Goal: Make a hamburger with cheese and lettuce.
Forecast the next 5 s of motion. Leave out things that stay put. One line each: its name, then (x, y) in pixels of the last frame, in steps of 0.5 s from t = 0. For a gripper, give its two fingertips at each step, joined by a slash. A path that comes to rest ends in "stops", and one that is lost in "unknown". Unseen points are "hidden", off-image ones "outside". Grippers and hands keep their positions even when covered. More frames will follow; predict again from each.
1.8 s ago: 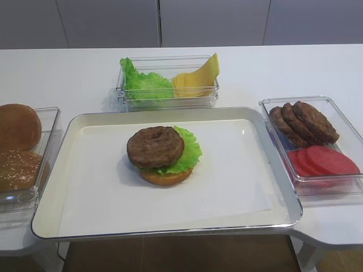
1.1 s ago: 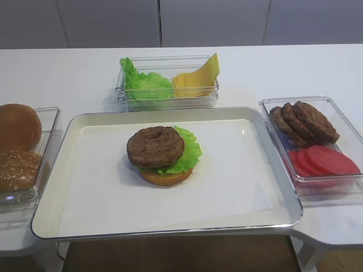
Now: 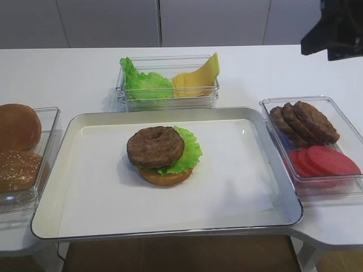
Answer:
robot's right gripper: (303, 44)/(326, 49) (258, 36)/(278, 41) (219, 31)/(237, 36) (211, 50)/(228, 55) (209, 61)/(226, 65) (209, 59)/(225, 63) (210, 61)/(223, 65) (207, 66)/(220, 70) (209, 66)/(218, 69) (211, 67)/(218, 69) (213, 69)/(217, 70)

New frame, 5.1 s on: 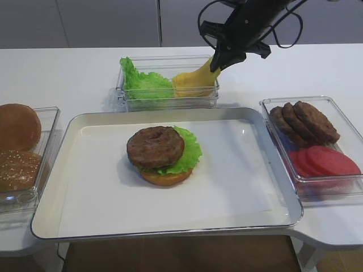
robot's right gripper: (214, 69)/(216, 69) (214, 69)/(216, 70) (213, 60)/(215, 61) (216, 61)/(218, 62) (213, 61)/(222, 63) (212, 62)/(221, 65) (210, 67)/(220, 69) (211, 67)/(219, 69) (214, 68)/(217, 68) (215, 68)/(217, 68) (215, 59)/(216, 60)

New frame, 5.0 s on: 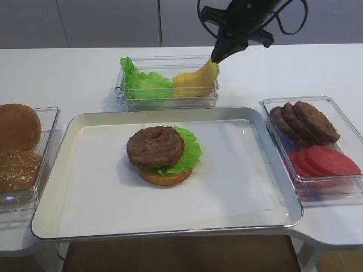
robot's right gripper: (215, 59)/(216, 60) (217, 50)/(225, 52) (214, 58)/(223, 60) (213, 65)/(222, 68) (211, 68)/(220, 71) (210, 68)/(219, 71) (209, 71)/(219, 73) (209, 73)/(218, 75) (213, 74)/(215, 74) stops

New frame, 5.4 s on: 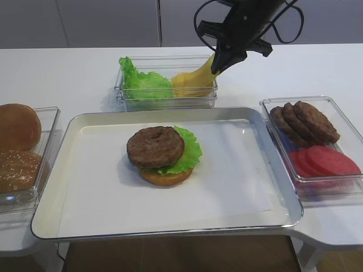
yellow cheese slice: (203, 75) (204, 75) (205, 75) (206, 74) (206, 74) (206, 75) (206, 75) (207, 73) (209, 72) (210, 69) (210, 62)
robot's right gripper: (214, 71)/(216, 72) (215, 59)/(217, 59) (220, 56)/(223, 57) (207, 44)/(229, 48) (204, 50)/(226, 55) (206, 57)/(223, 61) (212, 60)/(218, 61) (215, 64)/(217, 64) (214, 56)/(216, 56) (216, 52)/(218, 53) (211, 45)/(213, 45)

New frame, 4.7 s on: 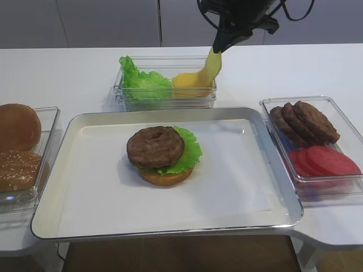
yellow cheese slice: (210, 68) (209, 59) (204, 58) (201, 46) (189, 27) (166, 13) (174, 30) (162, 63) (148, 92) (142, 107) (135, 119)
robot's right gripper: (216, 49)/(218, 50) (210, 39)/(211, 40) (207, 38)/(208, 38) (200, 27)/(202, 28) (187, 6)/(189, 7) outside (170, 1)/(172, 2) (159, 41)/(161, 42) (148, 70)/(150, 70) (137, 89)/(140, 89) (132, 102)/(134, 102)

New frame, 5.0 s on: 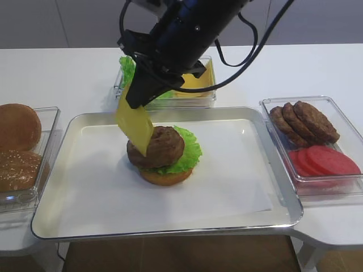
yellow cheese slice: (134, 120) (130, 121) (128, 121) (131, 121) (135, 122) (142, 125) (150, 127) (157, 129) (158, 131) (160, 132) (162, 138)
robot's right gripper: (131, 103)/(133, 104) (125, 106)/(127, 106) (124, 100)/(126, 100) (128, 101)/(130, 102) (134, 104)/(136, 104) (144, 107)/(147, 107) (153, 109)/(155, 108) (160, 110)/(162, 109) (160, 112)/(162, 112) (163, 113)/(165, 112) (161, 115)/(168, 114)

